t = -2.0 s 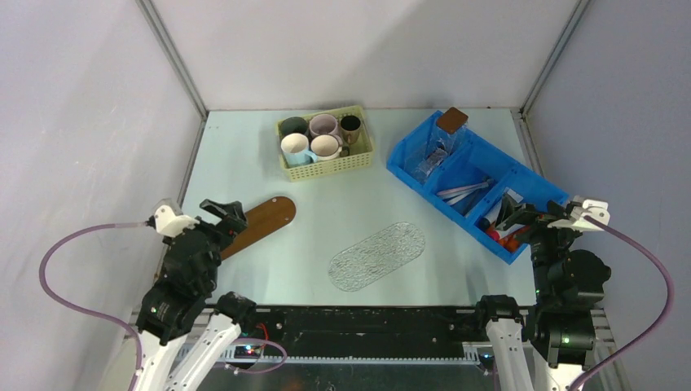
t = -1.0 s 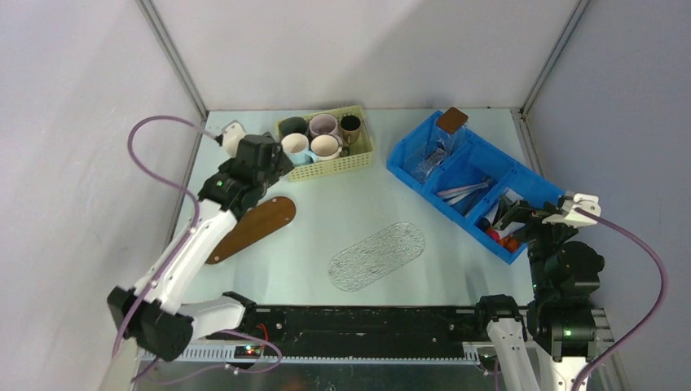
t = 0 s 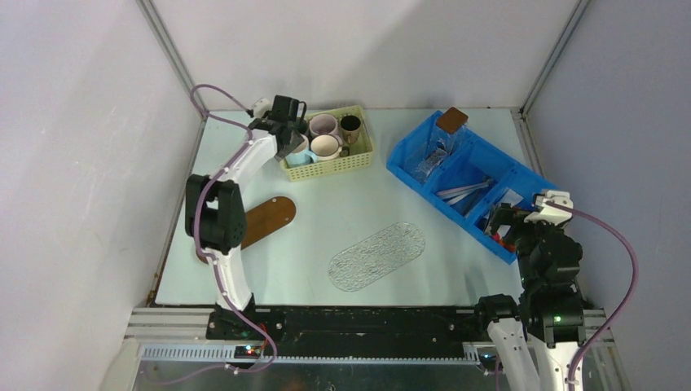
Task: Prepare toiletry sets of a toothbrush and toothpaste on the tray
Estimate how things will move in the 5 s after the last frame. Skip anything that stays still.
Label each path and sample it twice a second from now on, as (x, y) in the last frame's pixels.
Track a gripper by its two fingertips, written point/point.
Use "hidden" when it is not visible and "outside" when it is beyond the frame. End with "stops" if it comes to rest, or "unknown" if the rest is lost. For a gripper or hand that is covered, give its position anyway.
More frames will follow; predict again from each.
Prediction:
light blue mug: (297, 150) (298, 150) (299, 149) (287, 143) (275, 156) (265, 189) (262, 211) (267, 207) (269, 205) stops
robot's left gripper: (283, 153)/(294, 144) (285, 154)/(293, 147) (288, 152)/(288, 151) (275, 136)/(276, 136) (242, 170)/(242, 170) (226, 222)/(227, 222) (246, 210)/(247, 209) (251, 207)/(252, 207) (254, 204)/(254, 204) (254, 197)/(255, 197) (257, 199)/(257, 199)
robot's right gripper: (493, 204)/(533, 208) (493, 202)/(533, 206) (492, 202)/(531, 206) (489, 203)/(529, 205) (483, 202)/(523, 202) (476, 202)/(515, 200) stops

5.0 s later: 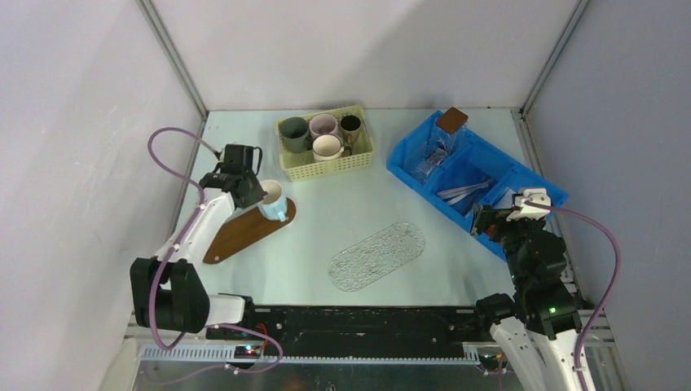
dark green mug: (295, 134) (295, 134) (295, 134) (295, 134) (295, 134) (296, 134) (296, 132) (296, 129) (284, 127) (251, 150) (230, 183)
robot's left gripper: (257, 199)/(257, 199) (256, 201)/(260, 199) (241, 174)/(265, 159) (280, 145)/(301, 131) (281, 135)/(296, 123) (286, 141)/(295, 131) (286, 140)/(291, 134) (286, 138)/(286, 138) (277, 116)/(277, 116) (236, 136)/(236, 136) (212, 192)/(213, 192)

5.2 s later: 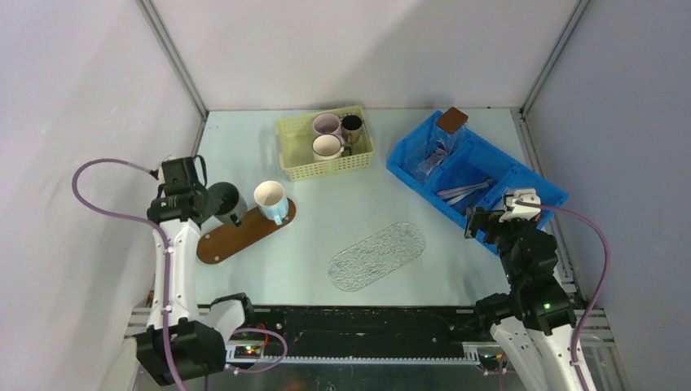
dark green mug: (226, 203) (237, 218) (241, 220) (243, 218) (245, 217) (246, 216) (246, 216) (246, 216) (246, 216) hidden hidden
robot's left gripper: (211, 210)/(211, 209) (223, 226)/(224, 225) (226, 226)/(226, 226) (228, 223)/(228, 222) (230, 222)/(231, 221) (231, 222)/(235, 219) (216, 213)/(236, 200) (241, 157)/(269, 140) (287, 144)/(310, 127) (308, 153)/(321, 142) (316, 156)/(317, 155)

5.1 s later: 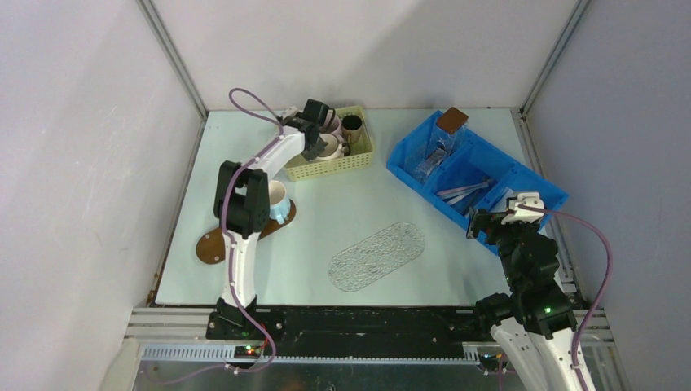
white mug with black rim and handle: (327, 148) (280, 136) (234, 124) (211, 163) (207, 197) (212, 218) (216, 235) stops
robot's left gripper: (316, 155)/(316, 155) (303, 133)/(303, 133) (227, 116)/(227, 116) (188, 166)/(188, 166) (182, 190)/(182, 190) (188, 218)/(188, 218) (198, 232)/(201, 231) (187, 231)/(208, 228) (163, 226)/(189, 209) (193, 223)/(211, 205) (205, 218)/(214, 207)
robot's right gripper: (471, 207)/(509, 205) (472, 207)/(510, 205) (472, 207)/(511, 205) (470, 208)/(508, 205) (463, 213)/(501, 206) (461, 214)/(498, 206) stops

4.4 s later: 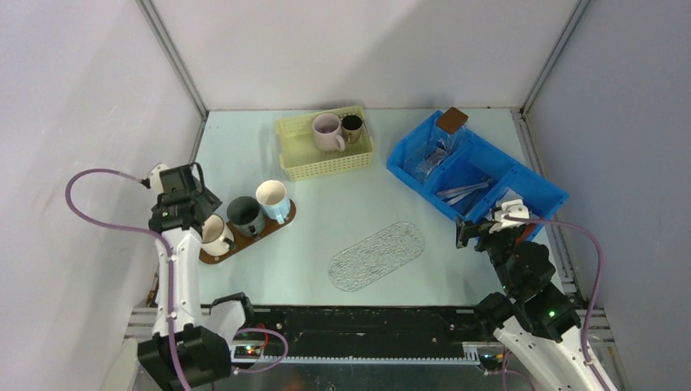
robot's left gripper: (190, 223)/(209, 204) (203, 218)/(214, 206) (214, 215)/(217, 211) (217, 218)/(218, 217) (219, 216)/(220, 214) (218, 218)/(223, 211) (201, 210)/(219, 187) (209, 201)/(239, 185) (241, 201)/(272, 193) (246, 200)/(276, 191) (247, 200)/(278, 191)
robot's right gripper: (456, 215)/(493, 207) (457, 215)/(494, 207) (458, 215)/(495, 207) (459, 214)/(496, 207) (460, 214)/(497, 207) (460, 214)/(497, 207) (461, 205)/(499, 198) (462, 163)/(500, 158) (452, 139)/(482, 124) (447, 131)/(466, 109) (447, 129)/(459, 108)

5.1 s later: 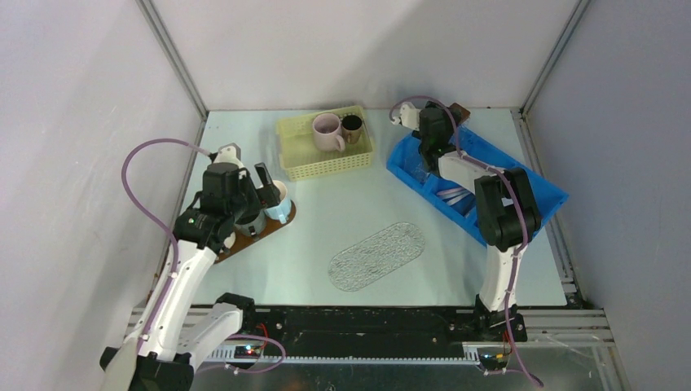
clear holder with wooden ends: (443, 138) (445, 128) (450, 105) (402, 142) (377, 169) (371, 177) (369, 177) (353, 174) (310, 163) (266, 152) (226, 149)
robot's left gripper: (247, 200)/(278, 191) (244, 199)/(275, 189) (242, 197)/(273, 187) (260, 188)/(290, 180) (287, 184)/(317, 177) (310, 186)/(340, 182) (325, 182)/(351, 179) (334, 181)/(346, 180) (324, 166)/(336, 165) (259, 148)/(270, 144) (186, 165)/(198, 159)
robot's right gripper: (448, 126)/(457, 109) (454, 110)/(459, 100) (461, 90)/(469, 80) (423, 118)/(435, 110) (404, 159)/(417, 155) (398, 170)/(412, 168) (396, 172)/(409, 170) (393, 173)/(407, 172) (383, 162)/(411, 161) (394, 151)/(429, 144) (409, 163)/(443, 154)

